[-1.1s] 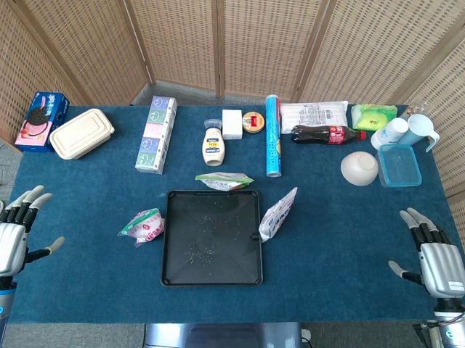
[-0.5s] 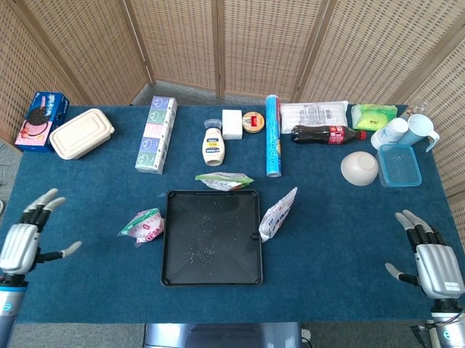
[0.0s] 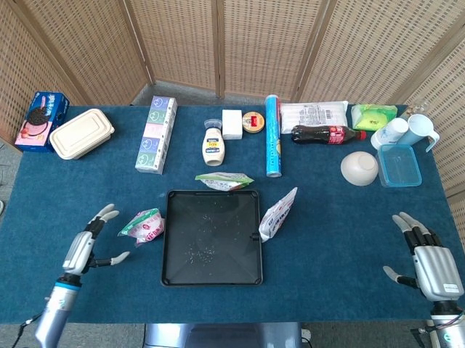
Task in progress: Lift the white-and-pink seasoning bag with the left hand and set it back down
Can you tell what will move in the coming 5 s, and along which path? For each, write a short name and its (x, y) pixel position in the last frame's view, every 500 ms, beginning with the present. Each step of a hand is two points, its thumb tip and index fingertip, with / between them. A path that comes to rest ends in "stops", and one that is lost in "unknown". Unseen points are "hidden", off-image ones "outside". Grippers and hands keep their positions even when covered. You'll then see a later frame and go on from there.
white-and-pink seasoning bag: (145, 226) (145, 226) (146, 230) (138, 226) (132, 227) (139, 237) (144, 236) (144, 234) (143, 228) (149, 224) (147, 222)
left robot hand: (129, 252)/(118, 212) (146, 242)/(134, 203) (157, 240)/(151, 207) (140, 239)/(140, 211) (130, 240)/(138, 212) (133, 250)/(147, 225) (139, 249)/(153, 230) (142, 246)/(157, 229) (145, 240)/(160, 226) (154, 239)/(168, 224) (155, 238)/(168, 225)

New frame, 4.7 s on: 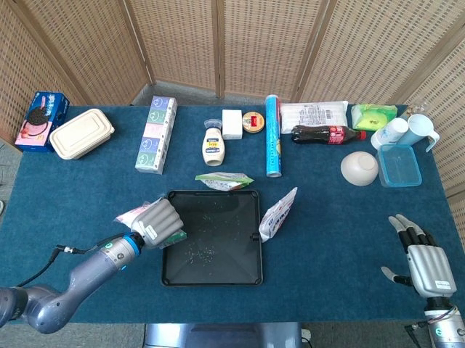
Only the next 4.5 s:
left robot hand: (156, 239)/(169, 225) (154, 238)/(168, 225) (154, 237)/(168, 224) (158, 237)/(171, 220) (151, 234)/(164, 210) (141, 234)/(150, 206) (143, 235)/(149, 207) (148, 238)/(155, 203) (151, 240)/(158, 198) (134, 236)/(139, 191)
right robot hand: (381, 268)/(389, 217) (382, 267)/(390, 217) (383, 267)/(391, 216) (382, 268)/(389, 218) (378, 270)/(383, 220) (375, 271)/(378, 221) (375, 272)/(378, 222) stops

